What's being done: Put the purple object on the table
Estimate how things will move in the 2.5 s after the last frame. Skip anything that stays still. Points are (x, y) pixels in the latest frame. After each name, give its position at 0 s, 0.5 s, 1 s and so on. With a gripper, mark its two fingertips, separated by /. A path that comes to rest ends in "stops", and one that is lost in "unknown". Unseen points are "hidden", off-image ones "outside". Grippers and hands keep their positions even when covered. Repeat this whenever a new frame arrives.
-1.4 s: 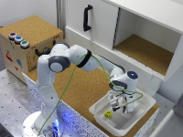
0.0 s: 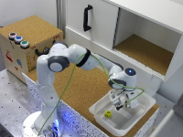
purple cube: (125, 105) hidden hidden hidden hidden (91, 86)
gripper: (129, 104)/(128, 101) (127, 89)/(124, 86) (116, 77)/(112, 74) (104, 79)/(100, 76) (97, 82)/(94, 80) (97, 81)/(93, 78)

